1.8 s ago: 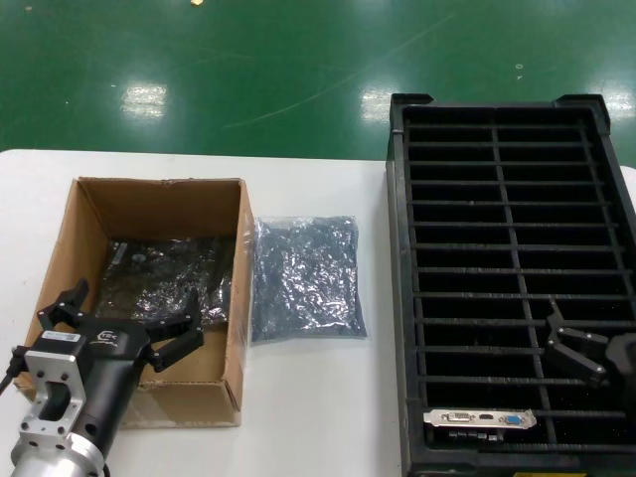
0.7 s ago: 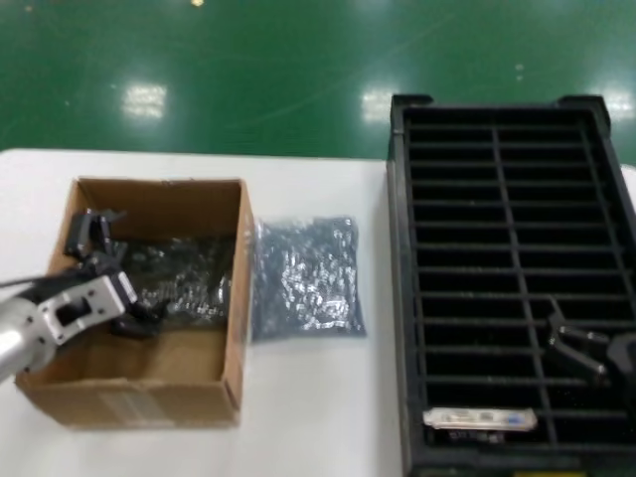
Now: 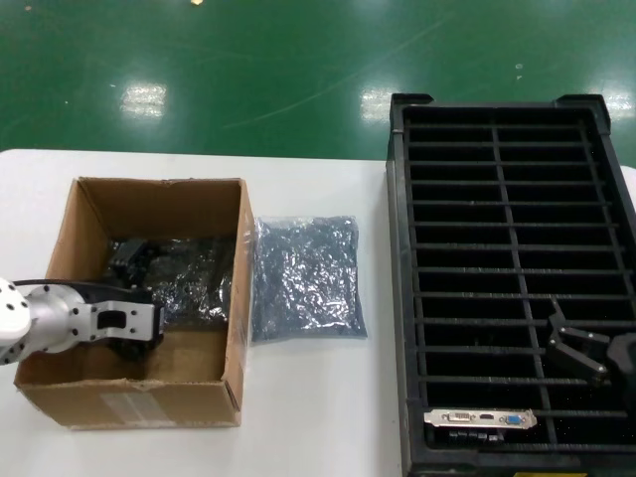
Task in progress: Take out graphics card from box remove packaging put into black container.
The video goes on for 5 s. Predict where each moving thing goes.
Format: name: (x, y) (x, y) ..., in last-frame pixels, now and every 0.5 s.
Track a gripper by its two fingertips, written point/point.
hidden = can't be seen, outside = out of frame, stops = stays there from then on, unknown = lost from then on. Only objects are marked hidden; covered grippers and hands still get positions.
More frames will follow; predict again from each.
graphics card: (171, 280) (175, 276) (176, 269) (172, 261) (165, 245) (149, 217) (156, 211) (198, 241) (213, 250) stops
translucent antistatic bag: (169, 281) (174, 278) (176, 271) (176, 265) (173, 247) (167, 217) (184, 210) (228, 243) (244, 254) stops
robot's left gripper: (161, 255)/(159, 333) (176, 240)/(175, 303) (175, 252)/(174, 285) (170, 261)/(170, 272) (165, 234)/(165, 239) (140, 196)/(140, 201) (142, 184)/(143, 189) (208, 228)/(207, 234) stops
robot's right gripper: (557, 303)/outside (557, 303)/outside (557, 303)/outside (557, 303)/outside (557, 303)/outside (557, 303)/outside (557, 303)/outside (557, 302)/outside (479, 261)/(582, 240) (386, 294)/(472, 241) (333, 330)/(387, 270)

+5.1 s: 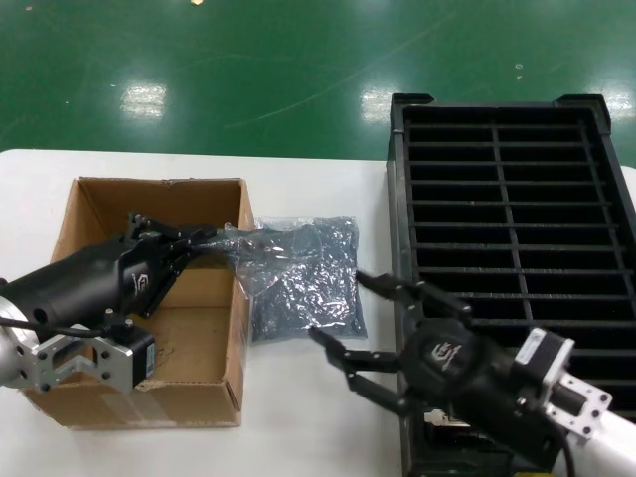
robot's right gripper: (323, 334)/(370, 278) (298, 314)/(317, 288) (299, 268)/(304, 262) (281, 250)/(284, 246) (273, 240)/(276, 235) (264, 252)/(267, 247) (257, 267)/(265, 252) (242, 263)/(262, 229) (236, 251)/(252, 227) (237, 256)/(242, 246) (256, 255)/(261, 246)

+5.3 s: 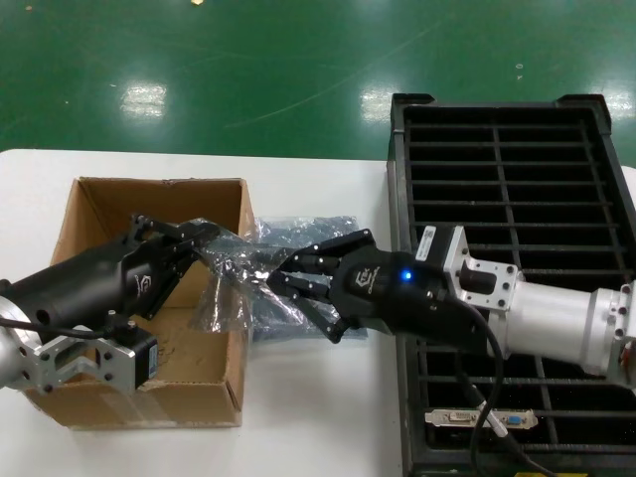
graphics card: (225, 263) (223, 267) (222, 267) (223, 267) (224, 267) (223, 257) (221, 254) (219, 254) (215, 253) (211, 253) (210, 251)
translucent antistatic bag: (237, 276) (238, 280) (238, 280) (241, 282) (245, 281) (237, 263) (233, 258) (229, 257) (223, 251) (218, 249) (216, 247)
robot's right gripper: (257, 274)/(261, 265) (250, 289)/(254, 280) (248, 308)/(251, 298) (258, 300)/(262, 290) (264, 303)/(267, 293) (272, 275)/(278, 264) (272, 291)/(290, 258) (256, 289)/(277, 253) (251, 279)/(263, 260) (242, 274)/(249, 264) (232, 277)/(245, 261)

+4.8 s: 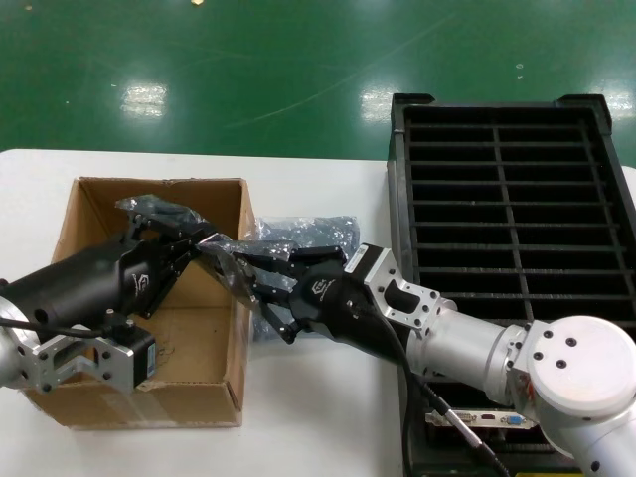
graphics card: (210, 251) (211, 250) (218, 249) (222, 252) (248, 250) (293, 241) (383, 253) (416, 259) (436, 264) (453, 272) (457, 298)
translucent antistatic bag: (216, 247) (218, 247) (218, 244) (220, 245) (234, 248) (245, 238) (255, 243) (259, 247) (262, 251) stops
robot's right gripper: (235, 275)/(245, 263) (236, 274)/(251, 255) (255, 258)/(264, 247) (248, 267)/(255, 257) (276, 271)/(283, 260) (333, 268)/(341, 255) (428, 276)/(436, 261) (514, 298)/(522, 283) (515, 298)/(523, 283) (515, 304)/(521, 289) (493, 363)/(495, 345)

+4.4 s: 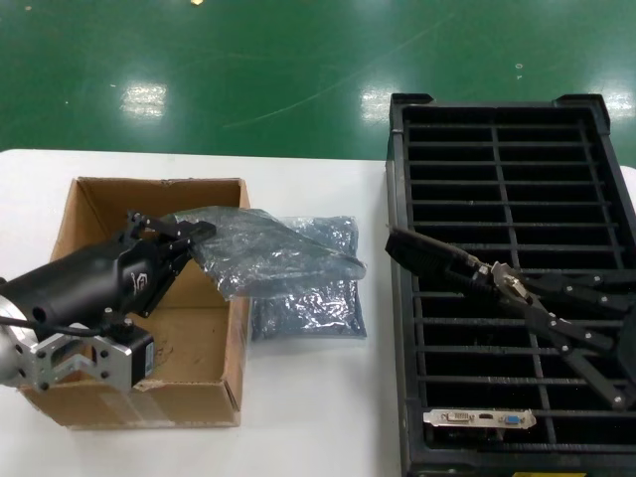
graphics card: (452, 267) (456, 293) (461, 319) (465, 345) (475, 345) (486, 345) stops
robot's right gripper: (515, 298)/(522, 283) (498, 350)/(500, 332) (489, 373)/(487, 356) (501, 337)/(501, 322) (531, 328)/(532, 315) (542, 343)/(541, 330) (546, 350)/(545, 336) (545, 352)/(544, 339) (550, 349)/(548, 335) (544, 353)/(541, 339) (538, 346)/(535, 333)

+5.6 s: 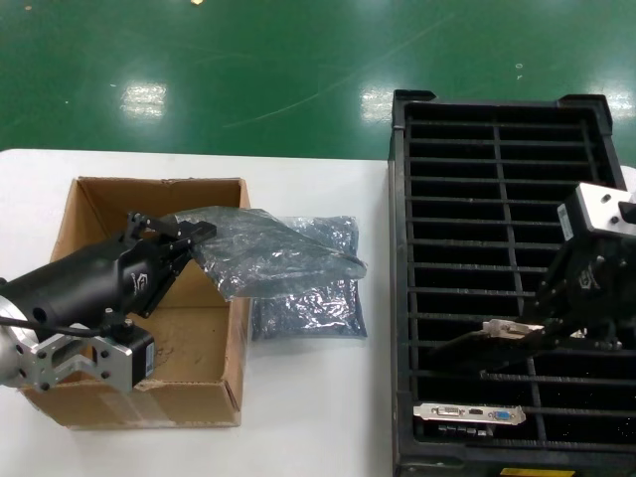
graphics card: (483, 348) (479, 354) (476, 360) stops
translucent antistatic bag: (264, 253) (264, 253) (264, 253) (270, 245) (278, 236) (290, 233) (303, 234) (317, 236) (321, 239) (317, 244) (314, 248)
robot's left gripper: (209, 229)/(209, 235) (209, 229)/(209, 235) (209, 229)/(209, 235) (209, 229)/(209, 235) (210, 229)/(210, 234) (250, 215)/(253, 221) (277, 260)/(281, 264) (295, 247)/(307, 257) (244, 174)/(282, 211) (114, 65)/(176, 154) (129, 83)/(208, 182)
robot's right gripper: (524, 345)/(522, 332) (519, 346)/(515, 324) (516, 293)/(519, 235) (518, 282)/(563, 195) (518, 270)/(584, 175) (518, 271)/(586, 174) (518, 271)/(586, 174) (518, 271)/(586, 174) (518, 271)/(586, 174) (518, 271)/(586, 174) (508, 266)/(585, 178)

